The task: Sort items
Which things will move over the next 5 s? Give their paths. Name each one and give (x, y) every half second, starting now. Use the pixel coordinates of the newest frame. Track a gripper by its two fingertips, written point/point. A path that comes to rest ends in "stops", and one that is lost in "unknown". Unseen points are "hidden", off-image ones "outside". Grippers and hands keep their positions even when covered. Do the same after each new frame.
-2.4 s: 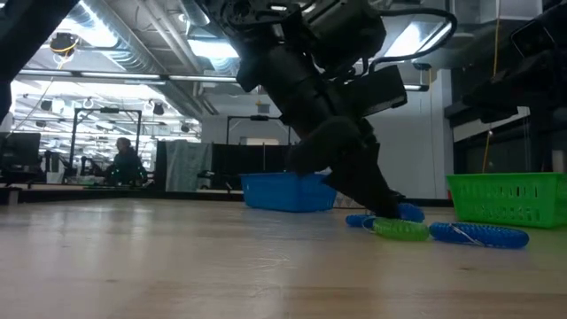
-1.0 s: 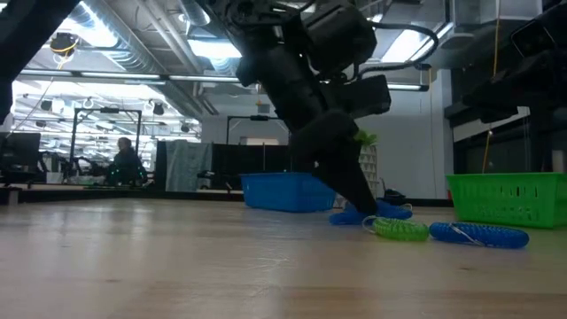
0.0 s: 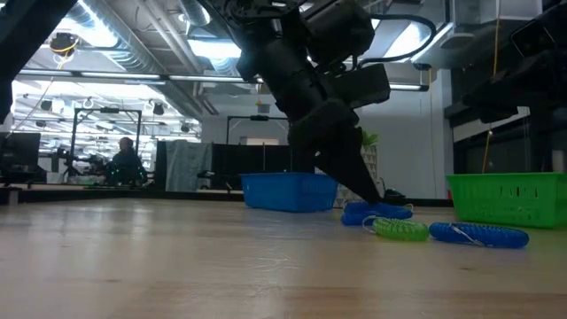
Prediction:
blue spiral coil keychain: (368, 208) (365, 211) (364, 208) (365, 197) (371, 113) (361, 51) (346, 71) (331, 87) (314, 104) (298, 123) (293, 150)
robot's left gripper: (377, 198)/(377, 202) (370, 204)/(370, 206) (372, 210)/(372, 213) (378, 192)/(378, 193) (383, 101)/(383, 101) (373, 38)/(374, 38) (354, 63)/(354, 63) (346, 71)/(347, 70) (324, 95)/(324, 94) (308, 120)/(309, 120) (305, 144)/(305, 144)

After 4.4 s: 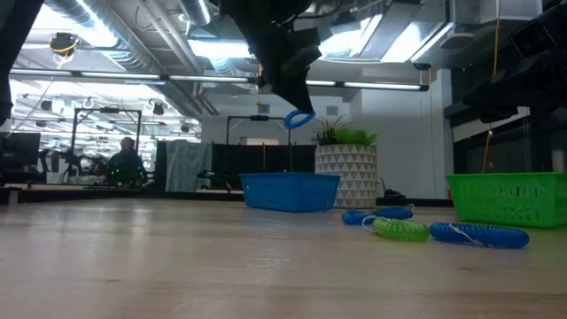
blue spiral coil keychain: (299, 118) (294, 144) (291, 160) hidden hidden hidden hidden hidden hidden hidden hidden
blue spiral coil keychain: (392, 213) (392, 213) (392, 213) (392, 213) (392, 213) (392, 213) (392, 213) (392, 213) (393, 213) (391, 198) (386, 160)
robot's left gripper: (310, 112)/(310, 112) (304, 142)/(304, 142) (301, 156)/(302, 156) (297, 156)/(303, 156) (358, 107)/(361, 102) (379, 102)/(382, 99) (398, 139)/(404, 137) (400, 216)/(407, 221) (392, 231)/(397, 232) (389, 222)/(391, 222) (393, 162)/(394, 162)

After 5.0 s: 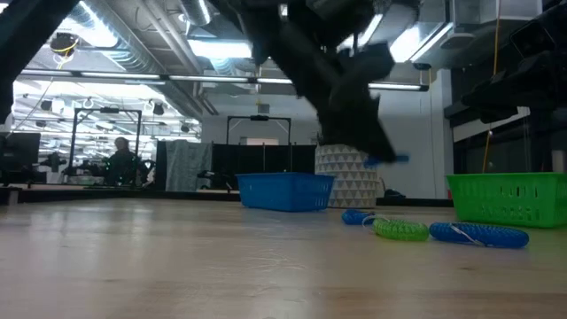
blue spiral coil keychain: (386, 160) (368, 118) (349, 75) (334, 57) (323, 75) (312, 93) (298, 105) (291, 105) (291, 122) (290, 138) (287, 146)
robot's left gripper: (393, 162)/(394, 162) (387, 61)/(387, 60) (365, 55)/(366, 54) (341, 51)/(341, 50) (326, 58)/(326, 58) (321, 93)/(321, 92) (304, 105)/(305, 105) (297, 106)/(299, 106) (296, 118)/(298, 118) (299, 142)/(300, 142) (286, 152)/(287, 152)

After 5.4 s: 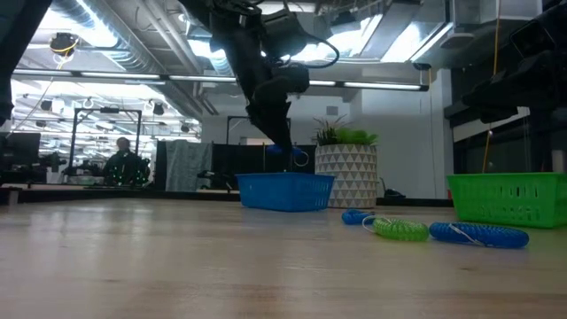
blue spiral coil keychain: (360, 217) (360, 217) (360, 217) (360, 217) (360, 217) (360, 217) (360, 217) (360, 217) (357, 216) (352, 216) (349, 212)
robot's left gripper: (290, 152)/(290, 151) (291, 152)/(291, 152) (291, 153)/(291, 153) (290, 153)/(290, 153) (298, 149)/(299, 149) (341, 110)/(341, 110) (362, 94)/(360, 94) (368, 166)/(371, 166) (353, 217)/(356, 220) (350, 220)/(352, 225) (352, 224)/(353, 224)

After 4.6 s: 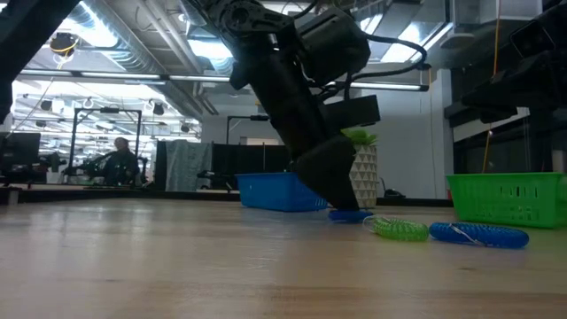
blue spiral coil keychain: (351, 215) (348, 212) (346, 156) (327, 103) (298, 111) (280, 114) (287, 106) (303, 90) (308, 93) (297, 125) (286, 158)
robot's left gripper: (351, 221)/(352, 224) (353, 222)/(353, 222) (356, 163)/(356, 163) (337, 106)/(337, 106) (300, 107)/(300, 108) (282, 118)/(282, 118) (300, 105)/(300, 105) (321, 82)/(321, 82) (320, 86)/(321, 86) (297, 124)/(297, 124) (294, 161)/(294, 162)

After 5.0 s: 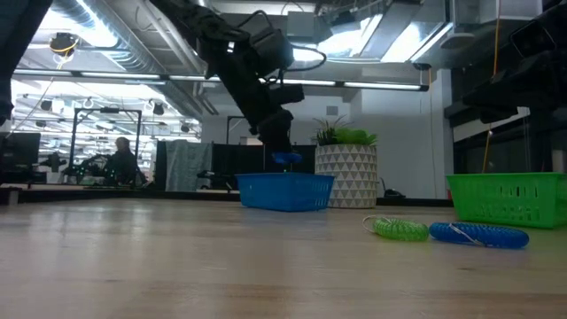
green spiral coil keychain: (400, 229) (400, 229) (400, 229) (402, 229) (407, 229) (411, 229) (403, 223) (402, 197) (430, 92) (434, 76) (439, 108)
blue spiral coil keychain: (479, 235) (479, 235) (479, 235) (482, 235) (488, 235) (493, 236) stops
robot's left gripper: (294, 161)/(294, 162) (296, 155)/(300, 156) (340, 112)/(339, 109) (380, 113)/(378, 111) (391, 217)/(396, 220) (378, 239)/(390, 236) (380, 242)/(381, 242) (393, 166)/(393, 166) (420, 62)/(420, 62) (420, 52)/(420, 52) (423, 100)/(423, 100)

